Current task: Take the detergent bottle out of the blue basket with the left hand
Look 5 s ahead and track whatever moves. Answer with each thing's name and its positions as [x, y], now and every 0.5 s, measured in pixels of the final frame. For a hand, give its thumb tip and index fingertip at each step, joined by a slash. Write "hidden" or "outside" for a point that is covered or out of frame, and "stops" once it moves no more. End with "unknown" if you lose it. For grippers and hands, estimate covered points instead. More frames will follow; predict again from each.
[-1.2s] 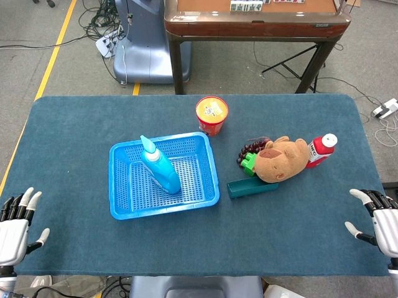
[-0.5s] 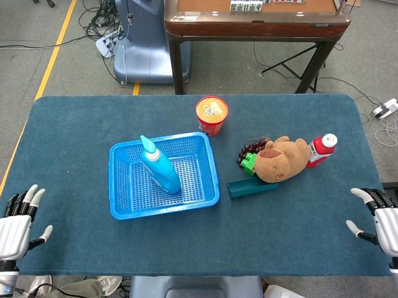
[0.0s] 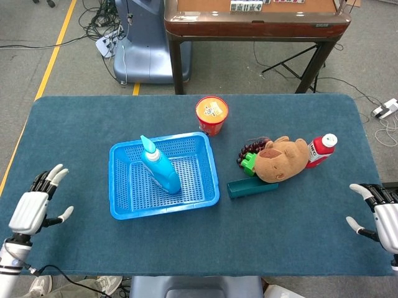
blue detergent pump bottle: [162, 168] [162, 168] [162, 168] [162, 168] [164, 169] [164, 171] [163, 172] [165, 175] [165, 179] [161, 174] [138, 157]
left robot hand: [72, 207]/[67, 169] [107, 189]/[108, 151] [130, 177]/[132, 140] [148, 175]/[150, 138] [156, 178]/[161, 142] [144, 185]/[148, 150] [141, 182]/[145, 149] [149, 183]/[157, 153] [151, 186]/[158, 159] [148, 181]/[149, 156] [127, 166]/[121, 141]

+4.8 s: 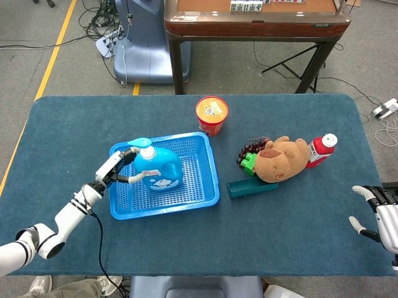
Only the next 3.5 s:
blue detergent pump bottle: [157, 166] [109, 142] [58, 140] [62, 155] [64, 160] [60, 160] stops
left robot hand: [146, 173]/[144, 149] [98, 154]/[87, 129] [53, 151]/[34, 132] [55, 163]/[41, 145] [54, 170]/[37, 146] [42, 182]/[22, 152] [38, 201]/[21, 170] [41, 213]/[28, 183]

